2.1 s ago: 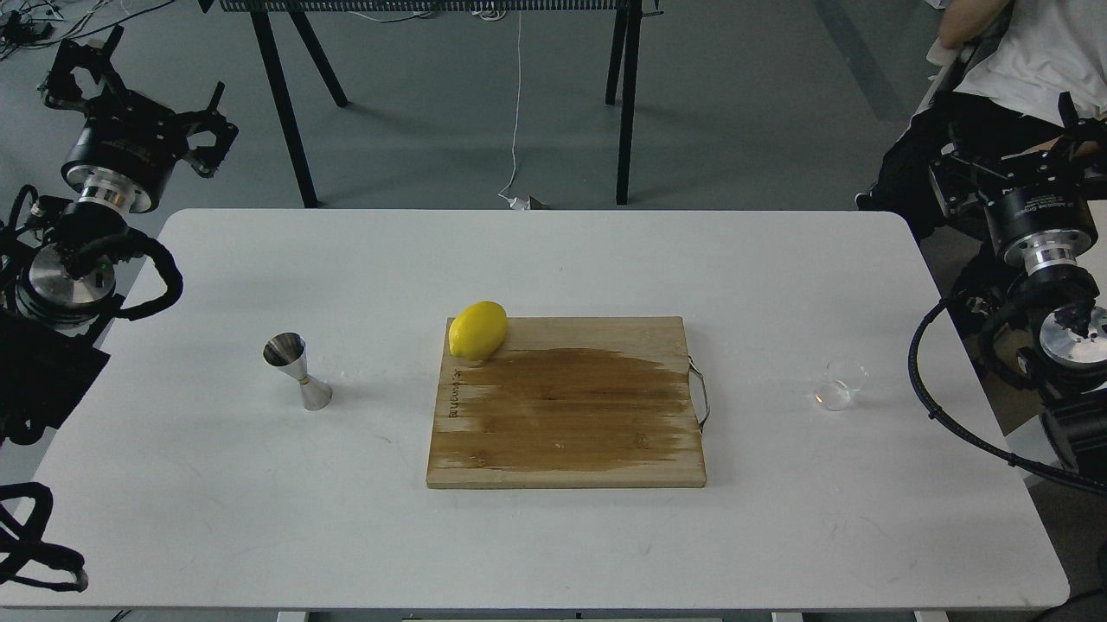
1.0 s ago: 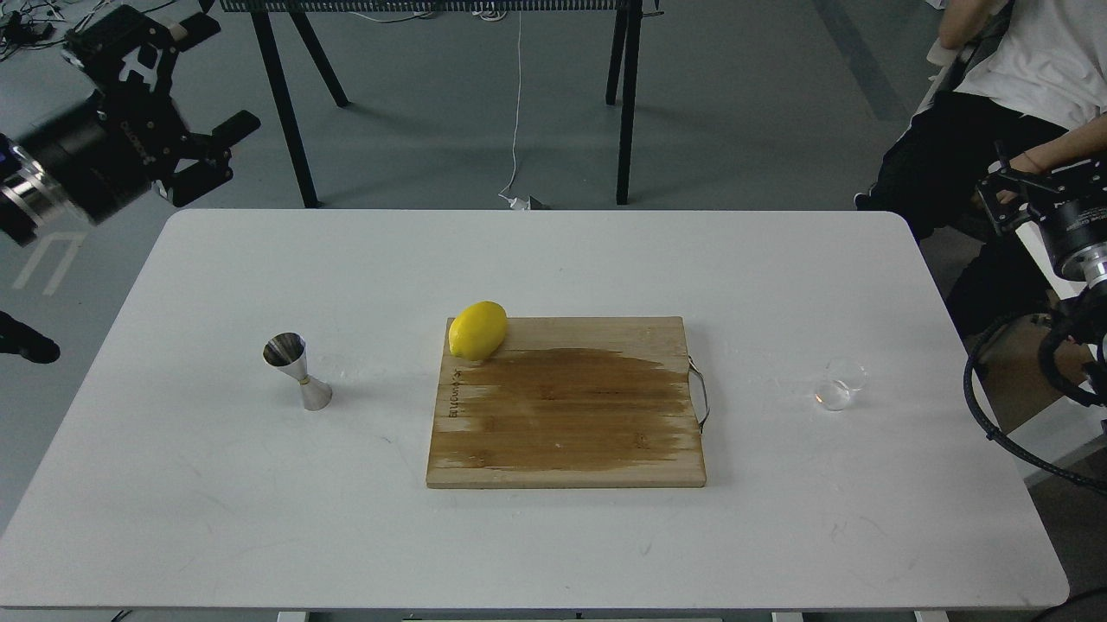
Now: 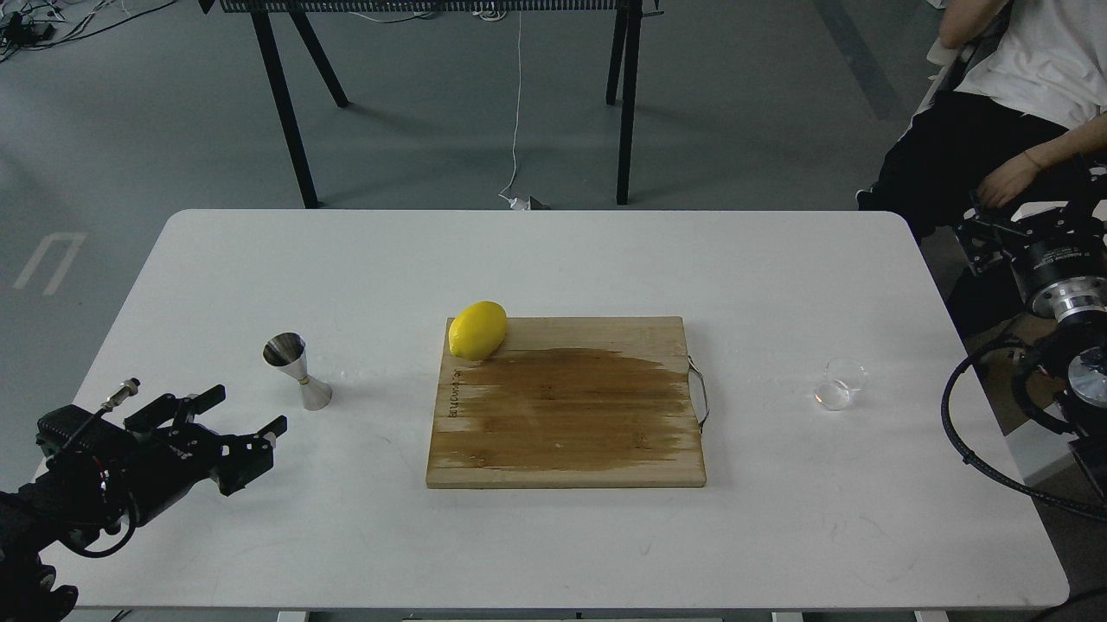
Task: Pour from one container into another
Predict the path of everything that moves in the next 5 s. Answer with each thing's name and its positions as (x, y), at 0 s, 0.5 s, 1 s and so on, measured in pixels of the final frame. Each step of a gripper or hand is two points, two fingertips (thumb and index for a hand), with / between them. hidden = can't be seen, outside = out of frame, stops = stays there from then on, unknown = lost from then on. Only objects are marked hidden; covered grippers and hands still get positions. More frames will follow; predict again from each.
steel jigger: (297, 371) (297, 371) (297, 371) (295, 367) (296, 361) (411, 344) (537, 326) (577, 336) (582, 345) (586, 354) (585, 365)
robot's left gripper: (281, 424)/(224, 394) (310, 394)/(262, 374) (313, 380)/(279, 367) (315, 372)/(292, 363) (315, 363)/(310, 362) (369, 270)/(365, 268) (561, 307)/(559, 304) (592, 343)/(588, 340) (601, 359)/(592, 350) (608, 365)/(590, 348) (610, 373)/(579, 344)
robot's right gripper: (1075, 159)/(981, 190) (1071, 156)/(977, 189) (1057, 160)/(966, 195) (1039, 162)/(951, 200) (1036, 163)/(950, 201) (1053, 157)/(963, 196) (1084, 160)/(991, 199) (1093, 165)/(1000, 205) (1092, 178)/(1001, 216) (1099, 184)/(1007, 222) (1099, 185)/(1007, 223)

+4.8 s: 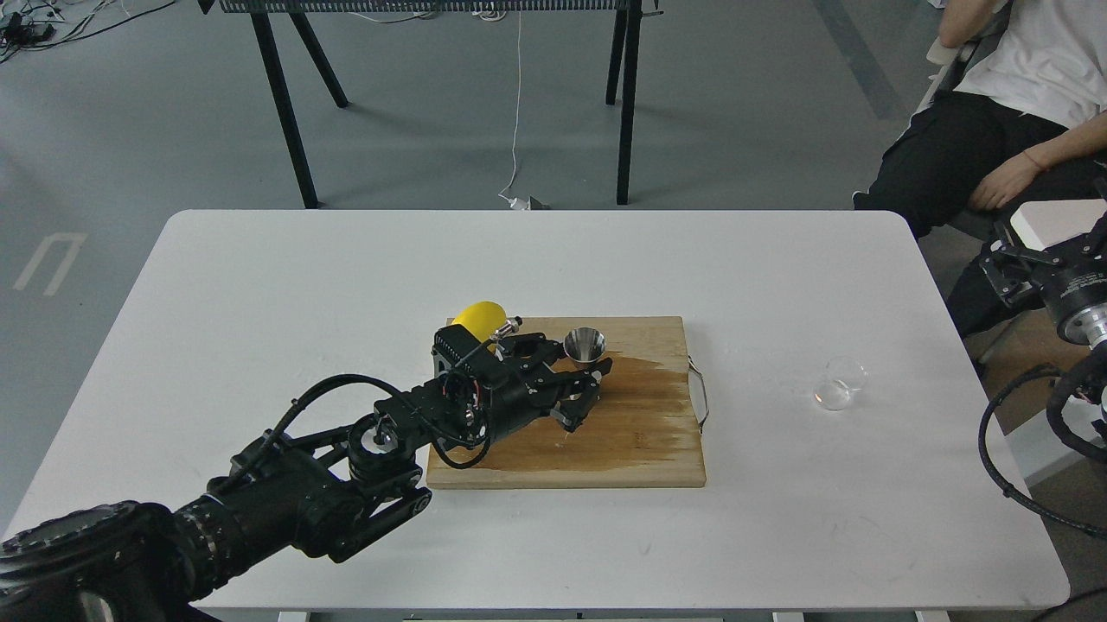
robot's left gripper: (611, 370)/(584, 345) (617, 388)/(578, 351) (538, 387)/(497, 340) (439, 226)/(401, 230) (178, 28)/(243, 95) (180, 71)/(258, 127) (211, 52)/(287, 110) (212, 54)/(287, 113) (205, 51)/(281, 110) (221, 64)/(291, 125) (220, 57)/(290, 120)
robot's right gripper: (1099, 185)/(1007, 223) (1101, 189)/(1009, 227) outside/(1019, 231) outside/(1072, 206) outside/(1015, 250) (994, 326)/(909, 343) (896, 383)/(824, 392) (891, 390)/(821, 395) (877, 391)/(810, 395) (873, 385)/(812, 389) (863, 390)/(806, 392)

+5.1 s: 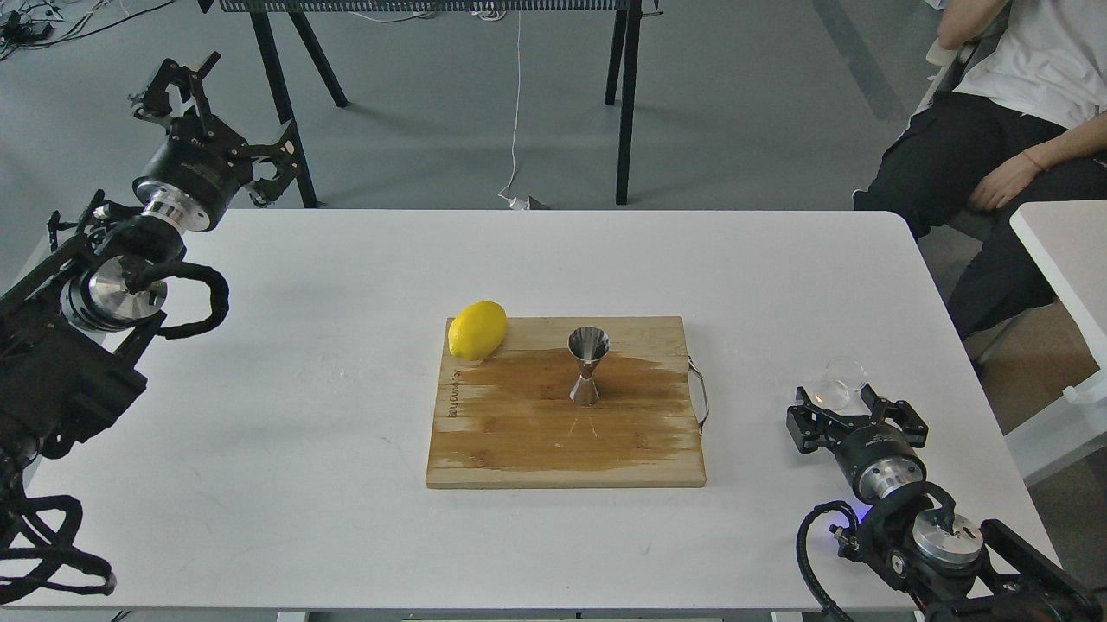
small clear glass cup: (839, 385) (839, 385) (839, 385) (834, 382) (800, 336) (717, 292) (621, 283) (616, 282) (605, 291) stops
robot's left gripper: (214, 59)/(284, 121) (198, 57)/(269, 120) (198, 55)/(270, 118) (184, 53)/(257, 117) (170, 47)/(244, 111) (164, 45)/(238, 109) (144, 43)/(220, 109) stops
robot's right gripper: (863, 389)/(805, 391) (858, 391)/(806, 393) (856, 381)/(810, 383) (837, 377)/(815, 378) (802, 330)/(780, 334) (725, 259)/(704, 270) (622, 269)/(606, 287) (628, 258)/(615, 277) (614, 265)/(605, 285) (602, 259)/(596, 279) (606, 258)/(604, 277)

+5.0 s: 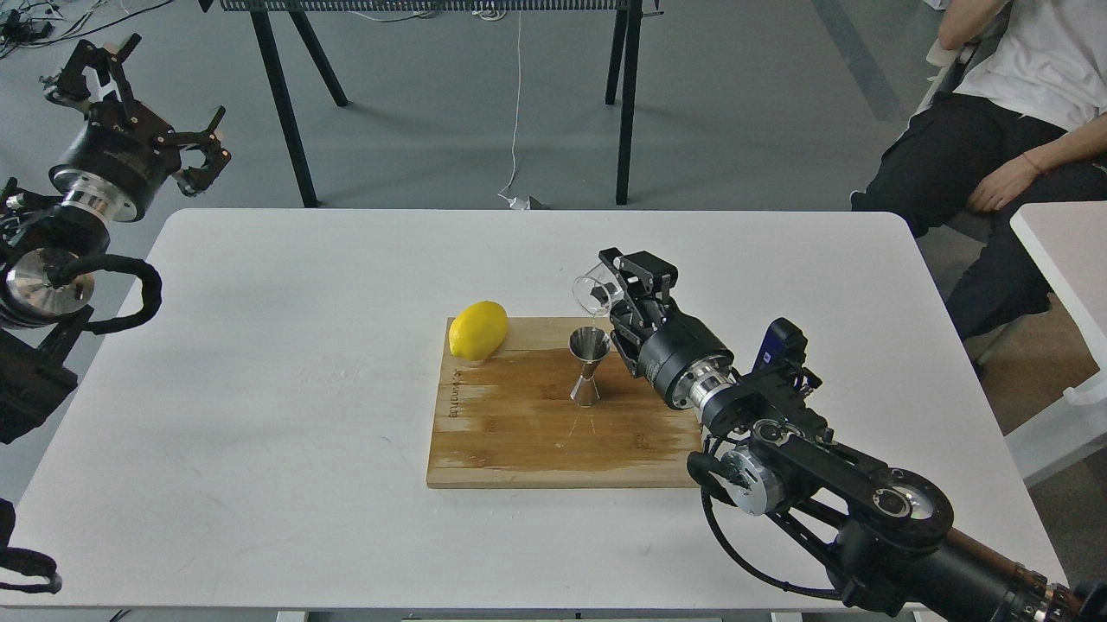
small clear glass cup: (600, 290) (596, 290) (595, 292) (595, 291) (599, 289) (604, 289) (638, 284) (781, 302) (804, 341) (818, 353) (820, 365)
human hand on the left: outside outside (1002, 162)/(989, 173) (1006, 179)/(989, 195) (1011, 182)/(999, 198) stops
robot's right gripper: (606, 258)/(603, 277) (597, 257)/(598, 275) (597, 263)/(600, 279) (589, 266)/(595, 281) (593, 267)/(601, 278) (596, 263)/(605, 274) (653, 249)/(648, 271) (787, 290)/(765, 302) (808, 337)/(785, 341) (827, 354)/(801, 358) (838, 364)/(795, 369)

